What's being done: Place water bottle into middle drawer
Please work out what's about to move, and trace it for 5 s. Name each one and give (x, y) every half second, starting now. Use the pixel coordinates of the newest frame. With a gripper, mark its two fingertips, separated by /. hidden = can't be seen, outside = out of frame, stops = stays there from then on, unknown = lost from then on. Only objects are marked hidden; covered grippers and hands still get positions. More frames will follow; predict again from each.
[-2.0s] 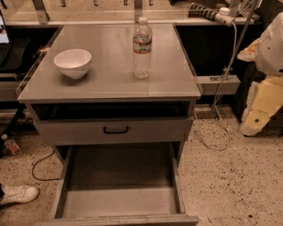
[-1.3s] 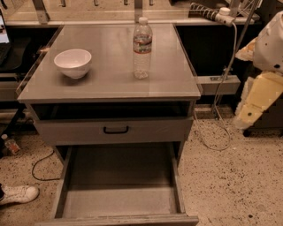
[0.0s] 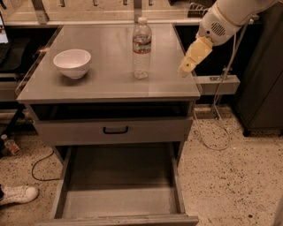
robot gripper with yellow fingers: (182, 74)/(186, 60) (180, 74)/(184, 61) (168, 68)/(173, 59) (154, 61)/(160, 54) (145, 56)/(151, 50) (146, 57)/(151, 52) (145, 60)/(151, 54) (140, 58)/(147, 52) (136, 54)/(143, 49) (133, 50)/(141, 45) (130, 46)/(138, 41)

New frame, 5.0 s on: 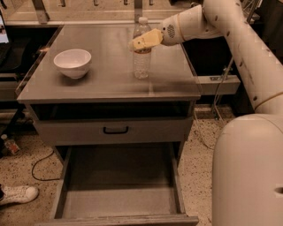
clear plastic water bottle: (142, 49) (142, 49) (142, 49) (143, 49) (146, 49) (151, 51) (161, 56) (172, 68) (179, 75) (186, 82) (188, 94)
robot gripper with yellow fingers: (130, 46)/(138, 41) (131, 46)/(137, 42) (132, 45)/(136, 42) (134, 45)/(136, 43) (136, 44)/(138, 43) (142, 46)/(144, 44) (152, 52)/(153, 50) (161, 65)/(163, 62) (168, 72)/(169, 69) (175, 78)/(176, 75) (176, 90)/(177, 87)

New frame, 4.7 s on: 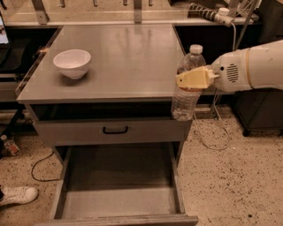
clear plastic water bottle: (189, 84) (187, 98) (186, 112) (180, 133) (166, 169) (162, 173) (152, 175) (143, 178) (137, 184) (132, 178) (128, 177)
robot gripper with yellow fingers: (177, 81)/(178, 78) (176, 95)/(177, 91) (174, 108)/(176, 105) (169, 129)/(171, 125) (156, 164)/(158, 160) (151, 168)/(154, 163) (143, 170)/(147, 165) (134, 172)/(140, 167) (128, 178)/(135, 173) (124, 173)/(134, 168) (120, 172)/(132, 168)

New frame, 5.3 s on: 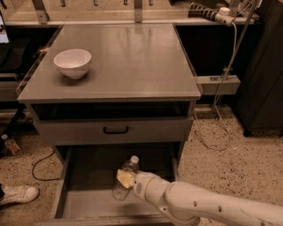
clear plastic water bottle: (126, 179) (121, 184) (121, 185) (124, 185) (127, 183) (131, 182) (133, 182) (133, 182) (132, 182) (131, 182) (128, 182)
robot gripper with yellow fingers: (118, 174)/(130, 169) (113, 179)/(127, 174) (113, 180)/(129, 175) (116, 178)/(132, 175) (119, 175)/(136, 173) (122, 173)/(139, 171) (124, 173)/(141, 172) (123, 173)/(141, 172) (123, 173)/(141, 172) (119, 174)/(143, 173) (107, 177)/(151, 174)

